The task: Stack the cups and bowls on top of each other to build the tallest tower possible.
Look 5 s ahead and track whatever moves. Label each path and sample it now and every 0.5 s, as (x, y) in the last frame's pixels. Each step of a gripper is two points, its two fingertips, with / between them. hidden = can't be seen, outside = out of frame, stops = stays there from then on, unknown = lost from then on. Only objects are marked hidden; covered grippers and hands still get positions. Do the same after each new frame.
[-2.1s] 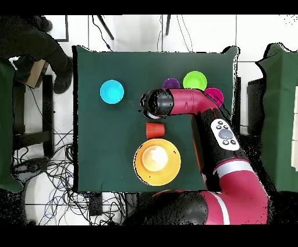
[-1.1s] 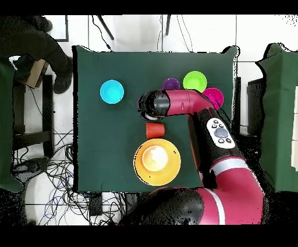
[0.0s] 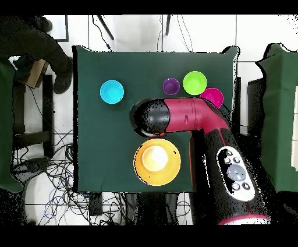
gripper: (152, 115)/(152, 115) (150, 127)/(150, 127) (154, 139)/(154, 139) (154, 146)/(154, 146) (153, 149)/(153, 149) (152, 145)/(152, 145) (150, 147)/(150, 147) (149, 150)/(149, 150) (151, 152)/(151, 152) (146, 152)/(155, 153) (144, 152)/(154, 154)

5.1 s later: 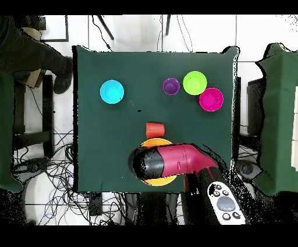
gripper: (144, 154)/(153, 155) (140, 145)/(150, 146) (142, 130)/(152, 132) (143, 121)/(152, 122) (144, 113)/(153, 115) (143, 104)/(152, 106) (143, 104)/(152, 106) (153, 102)/(163, 104) (162, 91)/(172, 93) (160, 86)/(169, 88) (158, 84)/(167, 86)

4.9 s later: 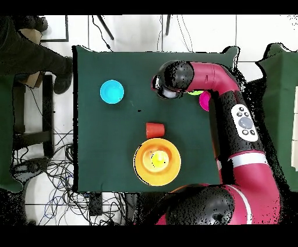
gripper: (158, 85)/(167, 87) (158, 81)/(167, 83) (157, 77)/(166, 79) (158, 79)/(167, 81) (158, 85)/(167, 86) (157, 87)/(166, 88) (158, 90)/(166, 91) (160, 91)/(165, 91) (164, 90)/(164, 90) (163, 94)/(163, 94) (158, 102)/(158, 102)

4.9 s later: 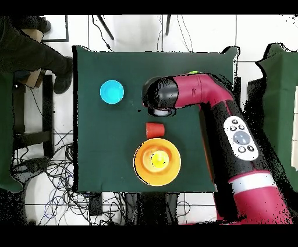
gripper: (159, 101)/(159, 101) (156, 108)/(156, 108) (154, 119)/(154, 119) (154, 136)/(154, 136) (158, 148)/(158, 148) (159, 155)/(159, 155) (157, 153)/(157, 153) (157, 152)/(157, 152) (156, 153)/(156, 153) (153, 157)/(153, 157) (150, 162)/(150, 162)

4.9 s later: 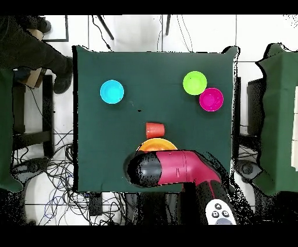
gripper: (150, 162)/(150, 162) (150, 166)/(150, 166) (144, 167)/(153, 168) (143, 170)/(153, 171) (142, 168)/(151, 169) (141, 156)/(151, 158) (143, 142)/(153, 145) (144, 139)/(154, 141) (142, 131)/(153, 133) (137, 124)/(148, 125) (134, 122)/(144, 124)

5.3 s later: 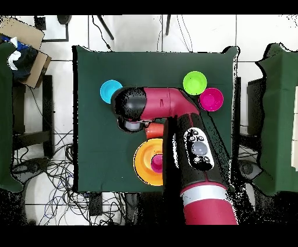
gripper: (132, 122)/(142, 123) (129, 118)/(139, 119) (123, 114)/(133, 115) (119, 114)/(128, 114) (115, 108)/(124, 109) (114, 106)/(123, 107) (114, 105)/(123, 105) (105, 100)/(115, 100) (102, 93)/(111, 93) (106, 93)/(116, 93) (109, 95)/(118, 95)

